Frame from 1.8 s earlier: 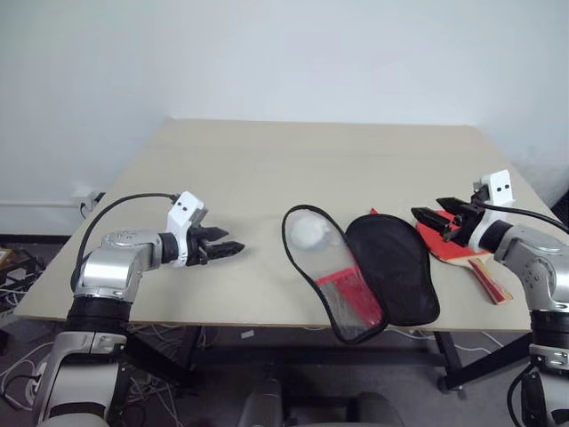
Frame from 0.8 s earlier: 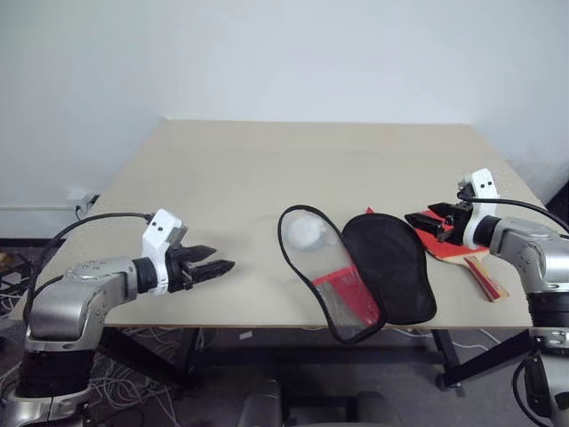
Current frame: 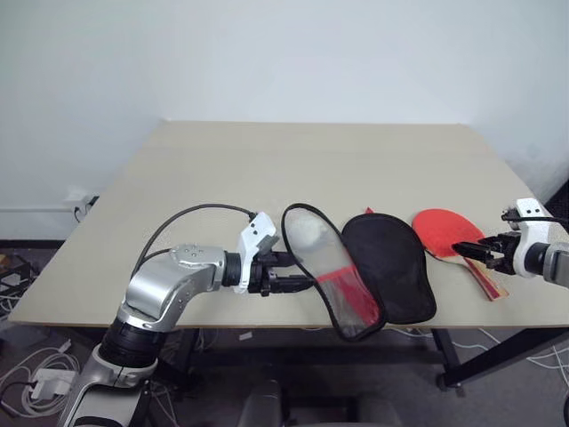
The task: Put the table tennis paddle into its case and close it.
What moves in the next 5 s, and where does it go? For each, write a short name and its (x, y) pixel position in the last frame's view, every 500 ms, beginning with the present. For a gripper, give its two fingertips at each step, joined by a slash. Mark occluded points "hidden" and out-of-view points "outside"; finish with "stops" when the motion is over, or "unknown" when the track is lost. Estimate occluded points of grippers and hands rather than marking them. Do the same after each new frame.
red table tennis paddle: (453, 242) (453, 242) (456, 239) (459, 235) (454, 221) (410, 234) (393, 249) (392, 252) stops
red and black paddle case: (361, 270) (361, 270) (361, 270) (360, 270) (359, 270) (362, 271) (363, 271) (367, 270) (371, 268) (388, 262) (394, 262)
left gripper: (316, 282)/(301, 259) (317, 283)/(303, 260) (308, 282)/(294, 259) (299, 280)/(285, 258) (286, 275)/(272, 255) (285, 266)/(272, 248) (290, 261)/(278, 242) (304, 257)/(293, 238) (321, 255)/(311, 235) (361, 239)/(348, 224) (374, 246)/(357, 237)
right gripper: (452, 246)/(477, 240) (461, 267)/(486, 262) (464, 262)/(484, 257) (467, 257)/(482, 253) (463, 246)/(475, 241) (420, 260)/(432, 256) (401, 276)/(413, 271) (410, 230)/(429, 229) (424, 170)/(452, 172) (436, 138)/(467, 148) (430, 148)/(461, 160)

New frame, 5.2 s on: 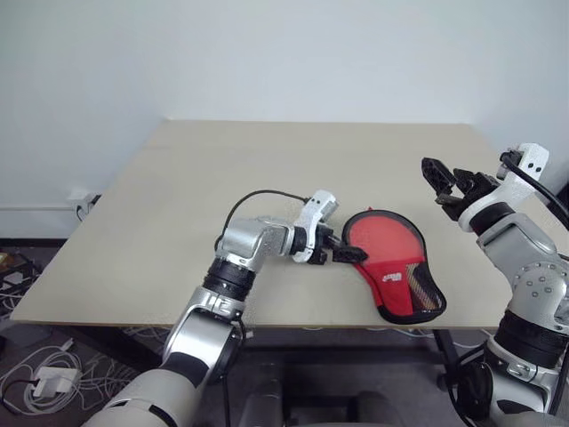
left gripper: (368, 256)/(349, 249) (386, 277)/(364, 277) (382, 263)/(355, 275) (388, 260)/(364, 271) (395, 271)/(370, 278) (385, 280)/(380, 283) (380, 281)/(376, 285) (382, 273)/(377, 277) (382, 270)/(372, 278) (376, 265)/(361, 278) (378, 262)/(361, 277)
right gripper: (423, 158)/(454, 169) (422, 163)/(453, 175) (419, 168)/(449, 180) (420, 167)/(450, 180) (422, 166)/(453, 181) (422, 168)/(452, 182) (423, 168)/(452, 182) (421, 167)/(451, 181) (421, 171)/(451, 184) stops

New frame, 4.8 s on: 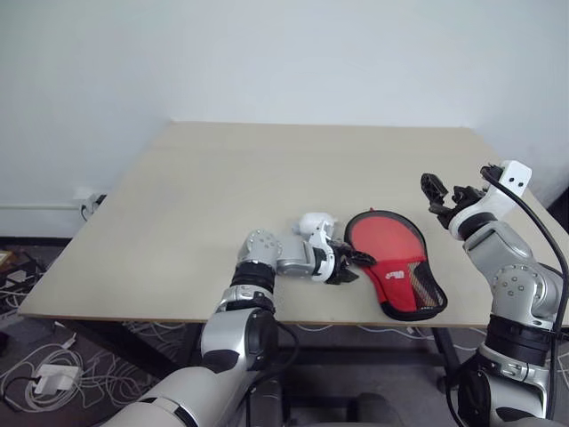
red table tennis paddle: (391, 254) (394, 255) (396, 256) (397, 256) (392, 254) (387, 250) (384, 248) (382, 247) (376, 246) (369, 244) (361, 242)
red and black paddle case: (394, 263) (396, 265) (398, 266) (400, 267) (394, 265) (389, 261) (386, 259) (383, 258) (377, 257) (371, 254) (365, 251)
white and blue plush zipper charm: (316, 228) (317, 228) (318, 228) (319, 229) (318, 230) (317, 230) (317, 230) (317, 229) (315, 229) (309, 230) (304, 231)
left gripper: (376, 262)/(359, 277) (382, 263)/(365, 278) (388, 265)/(371, 279) (385, 269)/(377, 276) (376, 268)/(371, 272) (371, 260)/(367, 266) (367, 258)/(364, 264) (365, 256)/(362, 263) (360, 255)/(357, 262) (355, 254)/(353, 261) (350, 253)/(349, 260)
right gripper: (423, 173)/(454, 186) (420, 173)/(452, 186) (418, 173)/(449, 186) (416, 173)/(447, 186) (415, 197)/(447, 207) (416, 226)/(449, 229) (412, 244)/(450, 247) (407, 261)/(450, 265) (407, 274)/(450, 275) (411, 266)/(452, 269) (415, 258)/(455, 263)

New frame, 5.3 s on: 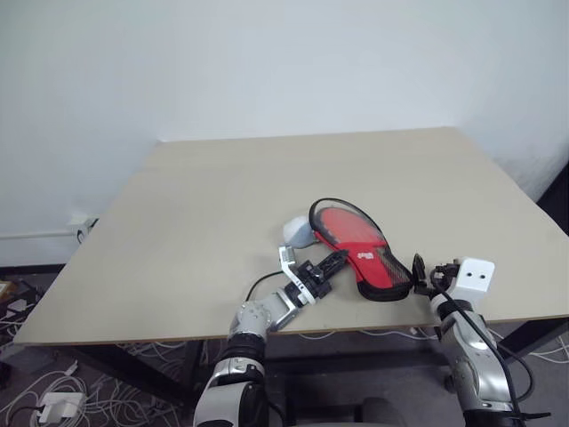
red table tennis paddle: (357, 241) (357, 241) (357, 241) (358, 244) (359, 248) (351, 249) (337, 250) (324, 251) (324, 260) (321, 280) (319, 287)
red and black paddle case: (361, 250) (361, 250) (361, 250) (362, 253) (363, 256) (354, 258) (339, 260) (324, 262) (325, 274) (322, 296) (321, 304)
white and blue plush zipper charm: (300, 231) (300, 231) (300, 231) (300, 233) (300, 234) (292, 234) (278, 231) (264, 229) (264, 229) (261, 237) (258, 244)
left gripper: (348, 252)/(346, 259) (348, 252)/(346, 259) (348, 253)/(346, 260) (349, 255)/(347, 262) (349, 259)/(347, 265) (338, 261)/(335, 267) (319, 264)/(316, 270) (301, 266)/(297, 273) (302, 276)/(298, 282) (298, 298)/(292, 304) (290, 302)/(283, 305)
right gripper: (417, 254)/(456, 259) (414, 262)/(454, 266) (413, 270)/(454, 271) (409, 267)/(451, 268) (407, 262)/(447, 263) (402, 237)/(439, 240) (398, 203)/(430, 210) (394, 169)/(421, 179) (381, 165)/(406, 176) (377, 167)/(403, 178) (363, 184)/(389, 189)

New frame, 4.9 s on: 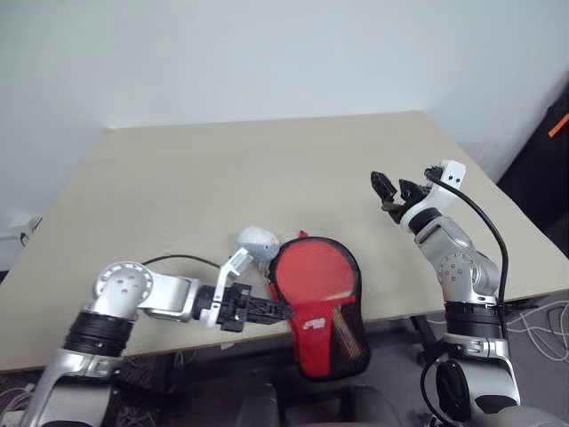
white and blue plush zipper charm: (258, 244) (259, 243) (260, 243) (260, 243) (258, 243) (264, 237) (276, 218) (312, 205) (345, 216) (338, 222) (321, 224)
left gripper: (294, 310)/(288, 316) (271, 270)/(264, 262) (275, 231)/(263, 222) (275, 232)/(253, 217) (269, 254)/(249, 233) (277, 248)/(259, 231) (284, 226)/(272, 214) (320, 215)/(307, 203) (356, 225)/(339, 208) (353, 229)/(335, 206) (333, 222)/(320, 203)
right gripper: (372, 172)/(399, 180) (326, 234)/(350, 225) (300, 268)/(322, 253) (300, 259)/(322, 244) (301, 255)/(323, 240) (304, 255)/(323, 240) (305, 257)/(322, 241) (304, 259)/(320, 243) (302, 262)/(319, 247) (299, 266)/(321, 250) (301, 269)/(332, 249)

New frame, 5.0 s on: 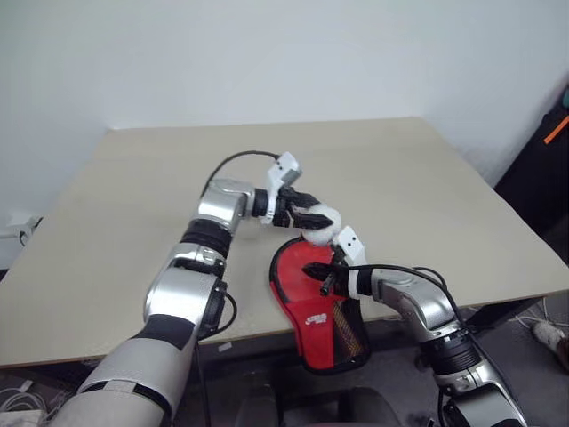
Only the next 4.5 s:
red table tennis paddle: (319, 286) (319, 286) (319, 286) (319, 286) (319, 286) (321, 287) (327, 292) (329, 293) (332, 296) (336, 299)
red and black paddle case: (321, 302) (321, 302) (321, 302) (321, 302) (321, 302) (322, 303) (327, 307) (329, 308) (332, 312) (336, 315)
white and blue plush zipper charm: (321, 224) (325, 244) (328, 246) (327, 246) (326, 249) (337, 251) (365, 259) (380, 257) (399, 298) (418, 339)
left gripper: (333, 222)/(320, 203) (318, 227)/(306, 209) (288, 295)/(286, 263) (325, 305)/(318, 273) (323, 293)/(302, 266) (319, 277)/(305, 249) (327, 279)/(311, 250) (327, 287)/(309, 259) (330, 291)/(312, 263) (333, 294)/(315, 266)
right gripper: (301, 269)/(332, 249) (300, 244)/(333, 236) (315, 228)/(327, 220) (316, 223)/(337, 215) (313, 246)/(331, 238) (331, 248)/(344, 242) (359, 257)/(370, 251) (375, 255)/(385, 249) (395, 299)/(405, 290) (415, 343)/(424, 330)

